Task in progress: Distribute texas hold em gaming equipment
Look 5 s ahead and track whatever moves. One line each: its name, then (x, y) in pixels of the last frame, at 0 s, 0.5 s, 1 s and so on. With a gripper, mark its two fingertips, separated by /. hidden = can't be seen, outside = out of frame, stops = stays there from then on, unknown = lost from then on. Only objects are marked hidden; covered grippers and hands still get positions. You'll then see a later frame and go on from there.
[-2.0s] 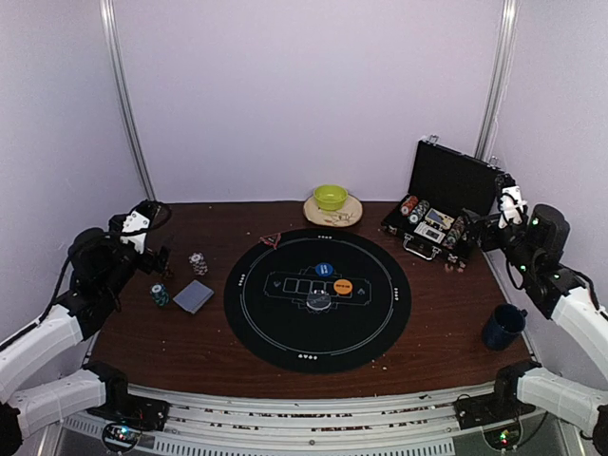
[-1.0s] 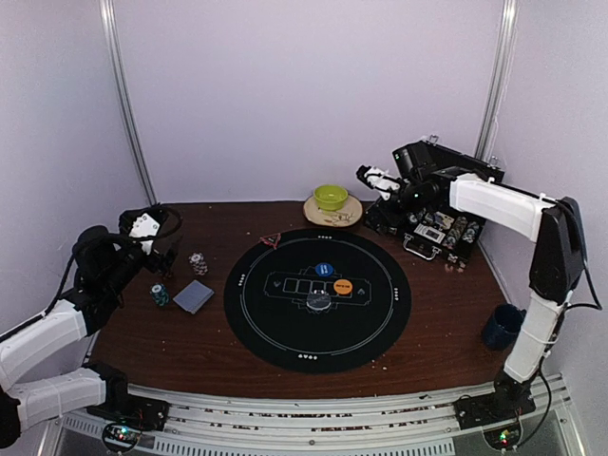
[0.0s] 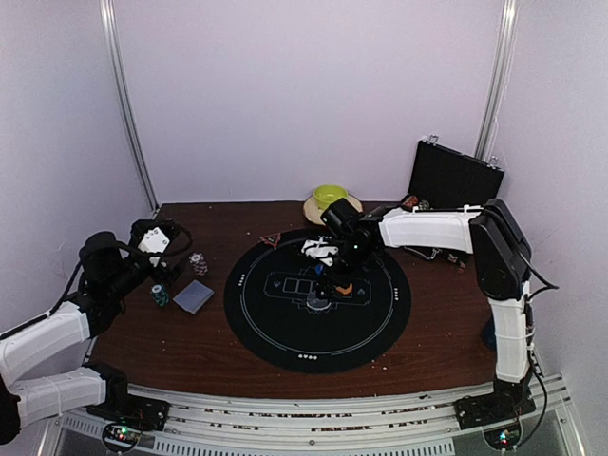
clear dealer button: (318, 301) (318, 301) (318, 301) (322, 297) (349, 280) (391, 264) (396, 275) (397, 283) (397, 289) stops
left gripper: (169, 288)/(187, 257) (169, 290)/(188, 260) (170, 292)/(190, 262) (170, 293)/(190, 263) (171, 293)/(191, 264) (172, 293)/(192, 264) stops
right gripper: (313, 288)/(333, 299) (312, 293)/(329, 304) (312, 299)/(326, 308) (316, 297)/(329, 305) (342, 279)/(355, 287) (383, 263)/(396, 272) (389, 274)/(402, 283) (389, 282)/(402, 291) (387, 283)/(401, 293) (362, 263)/(379, 274) (318, 263)/(334, 274)

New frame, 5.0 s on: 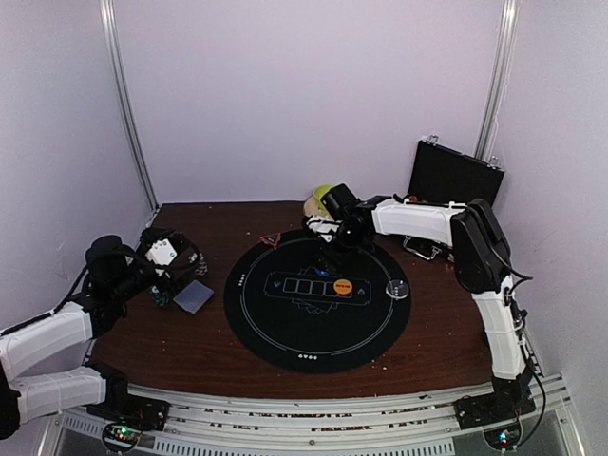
blue small blind button: (324, 270) (324, 270) hidden hidden (324, 270) (320, 293) (314, 329) (313, 335) stops
right gripper: (314, 263)/(331, 274) (314, 266)/(331, 276) (315, 268)/(330, 276) (316, 269)/(330, 276) (316, 268)/(330, 276) (314, 289)/(325, 298) (310, 323)/(319, 334) (310, 328)/(317, 340) (309, 330)/(317, 342) stops

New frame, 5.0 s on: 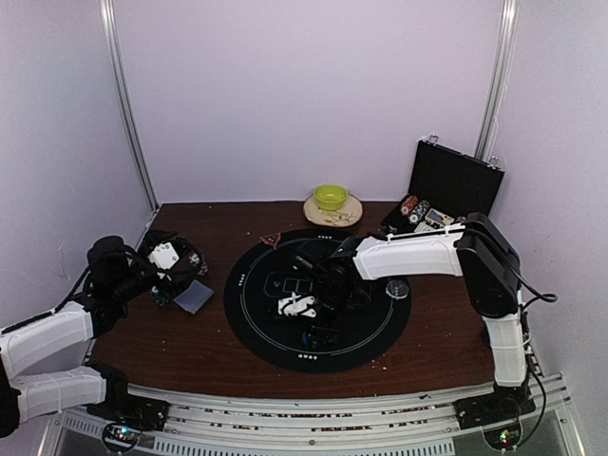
right gripper: (306, 333)/(316, 347) (321, 288)/(337, 300) (370, 263)/(388, 274) (384, 284)/(402, 294) (371, 293)/(389, 304) (351, 292)/(369, 302) (331, 290)/(348, 300) (330, 288)/(347, 297) (334, 286)/(348, 295) stops

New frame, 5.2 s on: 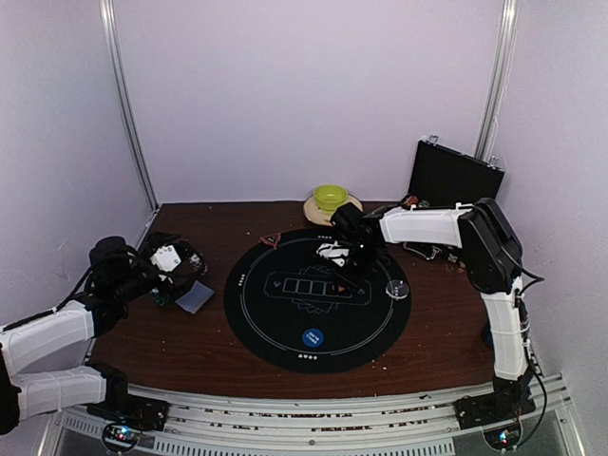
orange big blind button: (343, 286) (338, 275) hidden hidden hidden hidden (326, 241) stops
right gripper: (335, 284)/(348, 293) (331, 273)/(343, 281) (324, 246)/(336, 254) (321, 240)/(333, 248) (319, 242)/(332, 251) (323, 267)/(338, 277) (338, 321)/(354, 334) (340, 354)/(357, 367) (332, 367)/(347, 377) (330, 367)/(343, 376) (333, 365)/(344, 372)

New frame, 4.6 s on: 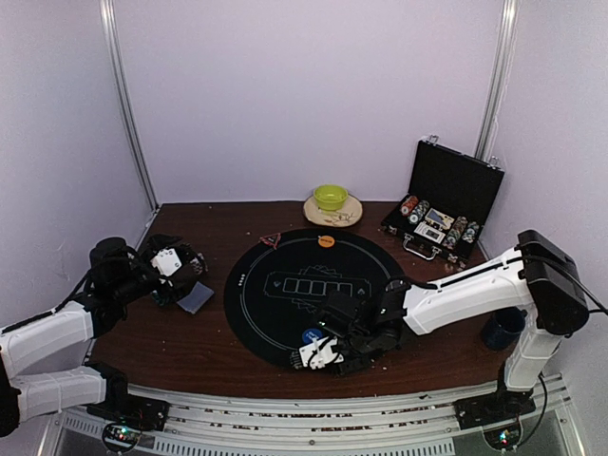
blue small blind button: (313, 337) (313, 337) (314, 341) (315, 349) stops
left gripper: (179, 300)/(200, 274) (179, 300)/(200, 274) (179, 300)/(200, 274) (179, 300)/(200, 274) (179, 300)/(200, 274) (179, 300)/(200, 274) (180, 293)/(200, 269) (185, 271)/(205, 251) (187, 274)/(207, 257) (185, 283)/(205, 269) (187, 273)/(205, 260)
right gripper: (330, 367)/(343, 375) (334, 364)/(344, 371) (337, 366)/(346, 373) (339, 371)/(348, 378) (335, 374)/(350, 387) (342, 320)/(359, 335) (339, 269)/(358, 285) (336, 242)/(355, 258) (342, 240)/(360, 256) (341, 247)/(358, 263) (339, 252)/(356, 269)

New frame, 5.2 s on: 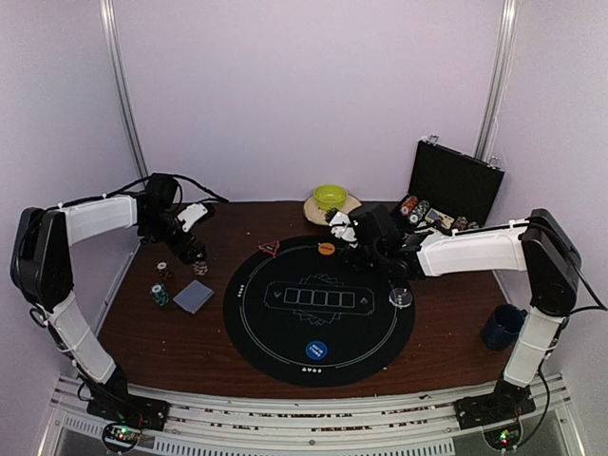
white striped poker chips: (197, 258) (197, 258) (197, 258) (197, 258) (197, 258) (197, 258) (197, 258) (215, 250) (236, 258) (262, 308) (281, 345)
left gripper: (189, 264)/(205, 254) (190, 265)/(207, 257) (191, 265)/(206, 257) (191, 264)/(205, 256) (192, 265)/(203, 257) (192, 265)/(202, 257) (192, 264)/(202, 256) (212, 257)/(220, 247) (234, 266)/(240, 255) (257, 315)/(265, 305) (275, 351)/(284, 341)
right gripper: (338, 255)/(355, 271) (338, 256)/(355, 272) (337, 258)/(354, 274) (337, 259)/(354, 275) (337, 260)/(354, 275) (337, 260)/(354, 276) (337, 260)/(354, 276) (356, 248)/(373, 263) (371, 237)/(389, 251) (377, 230)/(396, 245) (382, 225)/(401, 241)

